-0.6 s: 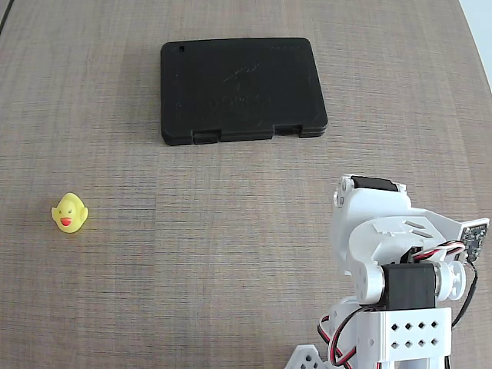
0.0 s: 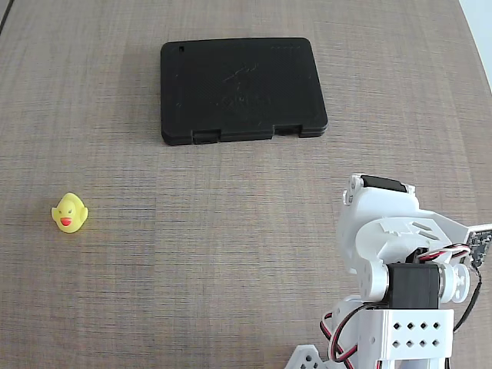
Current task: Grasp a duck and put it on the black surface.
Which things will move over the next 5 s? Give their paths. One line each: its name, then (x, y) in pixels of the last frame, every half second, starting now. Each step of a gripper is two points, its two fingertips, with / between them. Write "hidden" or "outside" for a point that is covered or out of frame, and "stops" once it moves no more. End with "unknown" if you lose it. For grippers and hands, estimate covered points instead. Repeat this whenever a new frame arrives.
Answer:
yellow rubber duck: (70, 213) (70, 213) (70, 213) (70, 213) (70, 213) hidden (94, 206) (142, 162) (189, 118) (220, 87) (228, 75)
gripper: (358, 190)/(359, 188) (335, 93)/(335, 91) (151, 184)/(148, 181) (79, 214)/(51, 186) (89, 231)/(60, 205) (92, 234)/(74, 218) (85, 228)/(80, 224) (104, 160)/(99, 155) (232, 92)/(230, 86) (228, 100)/(227, 94) (236, 87)/(234, 75)

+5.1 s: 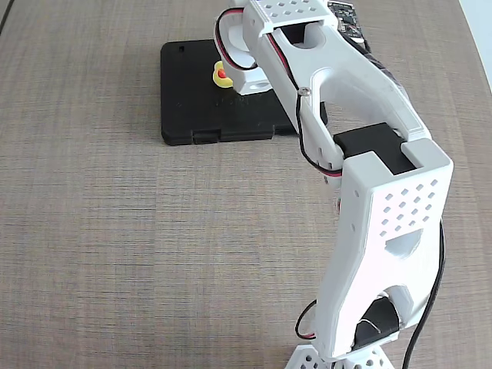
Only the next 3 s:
gripper: (244, 86)/(240, 62) (262, 79)/(257, 43) (336, 90)/(336, 85) (359, 186)/(359, 185) (354, 203)/(354, 202) (362, 217)/(362, 216) (362, 217)/(363, 216)

